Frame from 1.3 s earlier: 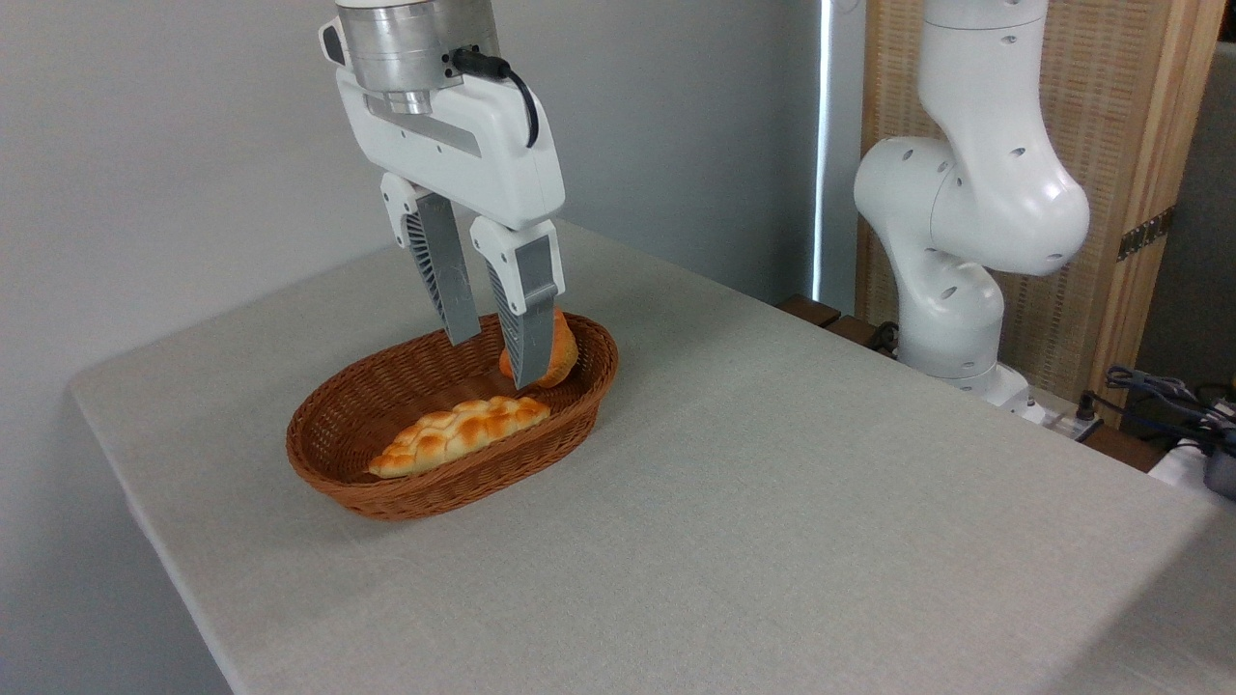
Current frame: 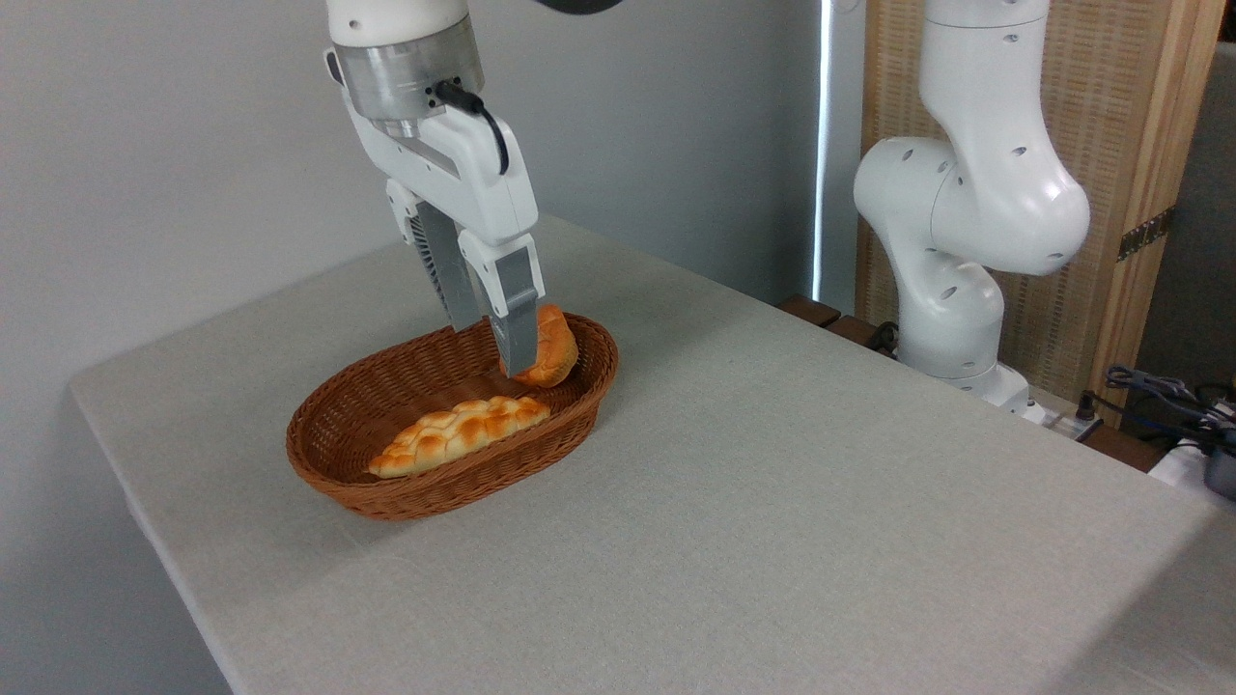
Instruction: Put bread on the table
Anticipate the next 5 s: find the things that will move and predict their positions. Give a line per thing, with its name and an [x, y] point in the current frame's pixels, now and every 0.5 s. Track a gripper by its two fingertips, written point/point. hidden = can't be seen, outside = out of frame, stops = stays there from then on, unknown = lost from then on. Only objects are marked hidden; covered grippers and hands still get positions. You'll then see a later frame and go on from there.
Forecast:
long braided bread loaf: [458, 438] [458, 438] [458, 438] [458, 438] [458, 438] [458, 438] [458, 438] [458, 438] [458, 438] [433, 417] [431, 419]
robot gripper with grey fingers: [462, 328]/[514, 375] [457, 353]/[505, 397] [448, 386]/[494, 430] [448, 398]/[491, 444] [458, 407]/[496, 448] [462, 409]/[500, 448] [465, 411]/[501, 447] [469, 413]/[502, 446] [472, 416]/[501, 444] [450, 395]/[475, 421] [450, 392]/[479, 420]

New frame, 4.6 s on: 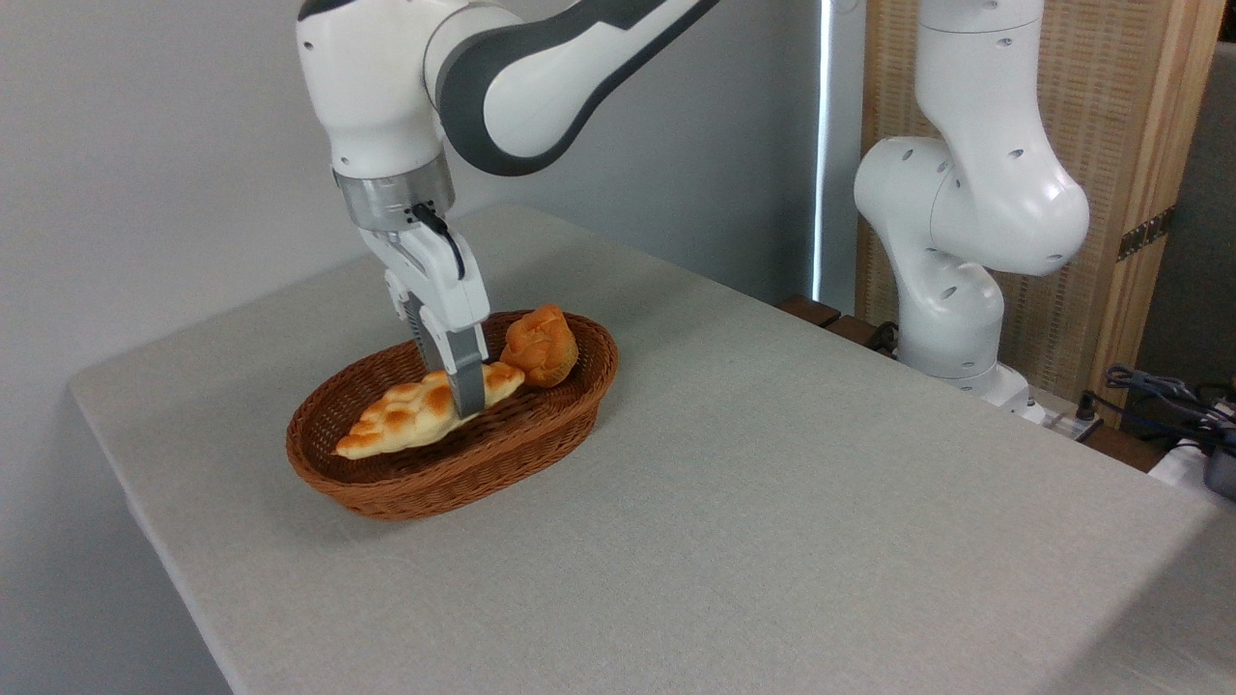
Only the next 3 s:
long braided bread loaf: [427, 411] [433, 421] [498, 533] [508, 552] [560, 591] stops
robot gripper with grey fingers: [444, 390]/[469, 415] [452, 392]/[481, 421] [514, 498]/[547, 529] [525, 515]/[560, 546] [500, 502]/[566, 543] [486, 433]/[553, 475] [471, 364]/[540, 407]

